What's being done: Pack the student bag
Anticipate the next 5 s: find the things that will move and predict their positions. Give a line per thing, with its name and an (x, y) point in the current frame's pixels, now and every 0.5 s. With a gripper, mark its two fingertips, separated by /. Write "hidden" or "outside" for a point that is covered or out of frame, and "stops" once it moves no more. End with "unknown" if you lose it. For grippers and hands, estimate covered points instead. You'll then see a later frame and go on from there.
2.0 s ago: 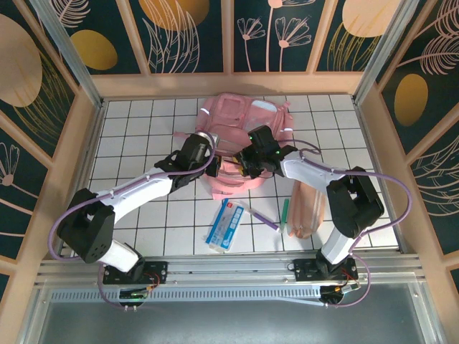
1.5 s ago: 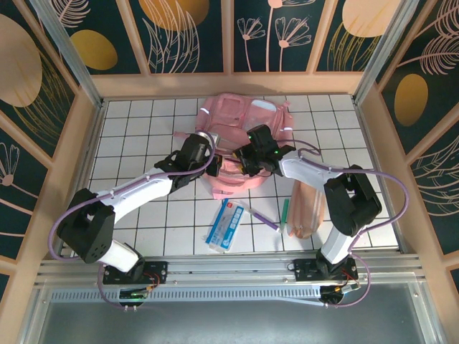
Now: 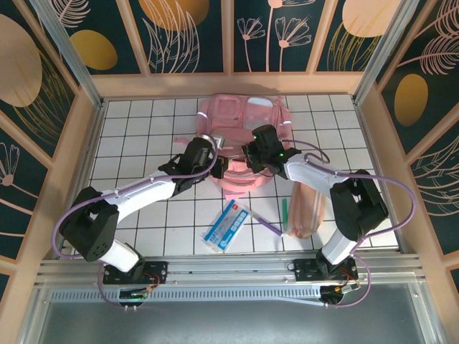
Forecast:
pink backpack: (243, 142) (235, 146) (227, 151) (225, 150) (224, 149) (224, 149) (222, 147) (210, 148) (200, 150) (194, 153) (190, 155)
blue and white packet: (226, 226) (225, 232) (225, 238) stops
purple pen: (266, 224) (266, 227) (267, 229) (270, 234) stops
robot's left gripper: (227, 161)/(227, 161) (218, 160)/(218, 160) (183, 150)/(183, 150) (171, 143)/(180, 144) (175, 146)/(196, 161) (200, 128)/(217, 149) (208, 128)/(209, 130) (191, 126)/(193, 128) (180, 134)/(182, 135) (174, 138)/(176, 139) (167, 140)/(169, 141)
robot's right gripper: (245, 151)/(246, 157) (243, 149)/(243, 149) (240, 141)/(241, 141) (238, 135)/(239, 136) (234, 130)/(234, 130) (233, 129)/(233, 129) (242, 134)/(250, 139) (280, 191)/(290, 194) (240, 221)/(254, 215) (242, 219)/(248, 216) (224, 222)/(233, 211)

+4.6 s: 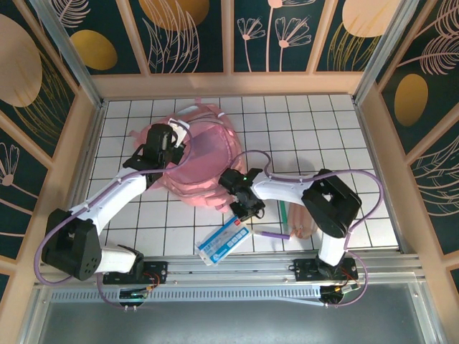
pink backpack: (193, 154) (189, 156) (185, 158) (185, 158) (185, 158) (187, 158) (189, 160) (190, 160) (190, 158) (192, 159) (197, 165)
blue and white packet: (224, 239) (224, 239) (224, 239) (223, 239) (222, 236) (222, 233) (223, 230) (223, 229) (223, 229) (220, 220) (214, 196)
robot's left gripper: (173, 138)/(176, 139) (164, 141)/(167, 142) (166, 145)/(168, 146) (167, 148)/(169, 149) (168, 149)/(170, 150) (168, 149)/(171, 150) (176, 151)/(178, 152) (173, 151)/(175, 152) (172, 146)/(174, 147) (173, 146)/(175, 148) (178, 150)/(179, 152)
robot's right gripper: (244, 217)/(247, 215) (221, 234)/(225, 218) (239, 255)/(224, 233) (233, 253)/(219, 231) (226, 247)/(219, 232) (219, 230)/(217, 226) (216, 193)/(215, 186) (235, 243)/(227, 223) (231, 240)/(227, 227) (228, 232)/(228, 232) (220, 202)/(220, 202)

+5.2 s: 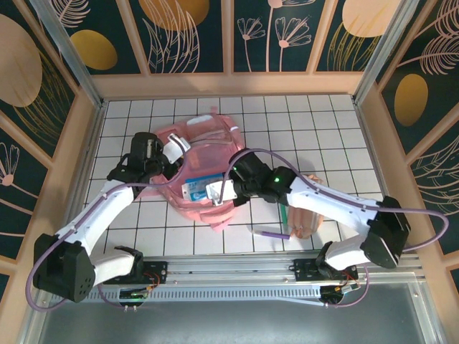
pink backpack: (199, 168) (209, 174) (208, 177) (203, 169) (202, 163) (202, 163) (204, 163) (209, 163) (213, 163) (214, 159) (214, 156)
blue and white packet: (212, 186) hidden (202, 153) (195, 147) (190, 144) (190, 144) (192, 144) (194, 145) hidden (202, 145) (200, 143)
peach pencil case: (306, 206) (306, 206) (306, 206) (306, 206) (307, 203) (307, 198) (273, 181) (227, 163) (214, 160) (218, 160) (217, 158)
robot's left gripper: (182, 153)/(183, 155) (188, 151)/(190, 153) (183, 142)/(185, 143) (174, 135)/(176, 136) (174, 137)/(177, 138) (176, 138)/(178, 139) (178, 141)/(181, 142) (187, 144)/(189, 144) (187, 142)/(189, 142) (185, 138)/(187, 138) (195, 142)/(202, 143)
robot's right gripper: (220, 190)/(220, 190) (207, 166)/(207, 166) (219, 173)/(220, 160) (269, 151)/(296, 152) (296, 190)/(317, 201) (302, 193)/(303, 194) (282, 146)/(283, 146) (228, 147)/(228, 147) (217, 141)/(222, 154) (236, 147)/(242, 160) (250, 156)/(251, 156)

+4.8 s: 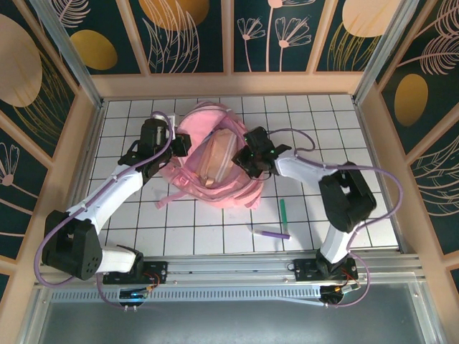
robot's left gripper: (185, 138)/(187, 138) (206, 145)/(218, 156) (163, 135)/(183, 140) (173, 158)/(182, 160) (188, 164)/(197, 172) (191, 179)/(196, 194) (198, 181)/(198, 182) (205, 181)/(205, 181) (206, 182)/(207, 182) (194, 175)/(194, 175) (170, 145)/(180, 167)
robot's right gripper: (236, 162)/(243, 168) (266, 142)/(268, 143) (252, 148)/(263, 153) (257, 157)/(258, 158) (255, 132)/(261, 135) (255, 154)/(263, 158) (244, 167)/(252, 170) (222, 186)/(231, 185) (224, 183)/(226, 183) (253, 173)/(253, 173) (233, 185)/(234, 185)

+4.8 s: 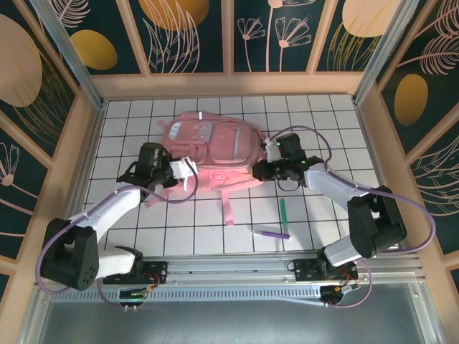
pink backpack: (212, 153) (210, 152) (204, 151) (193, 148) (184, 145) (181, 144) (187, 148) (199, 149) (211, 148) stops
robot's left gripper: (183, 164)/(184, 168) (208, 165)/(212, 189) (213, 171)/(213, 172) (204, 177)/(204, 177) (186, 146)/(192, 171) (188, 143)/(209, 157) (149, 188)/(168, 171) (157, 160)/(176, 145) (167, 166)/(186, 155) (177, 162)/(190, 151) (185, 158)/(185, 158)
robot's right gripper: (252, 173)/(252, 173) (221, 189)/(221, 189) (226, 185)/(226, 185) (267, 161)/(267, 161) (244, 167)/(251, 164) (235, 129)/(246, 131) (234, 151)/(234, 152) (229, 182)/(233, 183) (228, 172)/(235, 172) (230, 165)/(237, 164) (229, 169)/(236, 167)

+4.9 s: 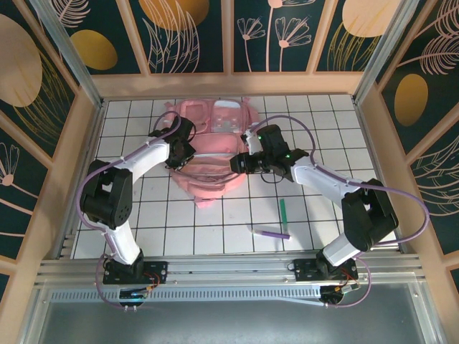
pink backpack: (212, 147) (212, 148) (214, 148) (214, 148) (213, 148) (211, 149) (210, 150) (209, 152) (208, 154) stops
robot's left gripper: (183, 163)/(186, 159) (185, 152)/(185, 151) (188, 154)/(188, 154) (190, 153)/(190, 153) (191, 154)/(191, 154) (190, 156)/(190, 156) (190, 161)/(190, 160) (190, 162)/(190, 162) (178, 160)/(178, 160) (181, 156)/(181, 156) (183, 160)/(183, 160)
robot's right gripper: (230, 166)/(237, 164) (219, 178)/(226, 173) (216, 183)/(223, 178) (215, 182)/(228, 176) (219, 180)/(227, 175) (220, 181)/(223, 178) (220, 182)/(221, 180) (222, 179)/(222, 179) (232, 187)/(232, 186) (218, 185)/(222, 179) (217, 193)/(223, 184)

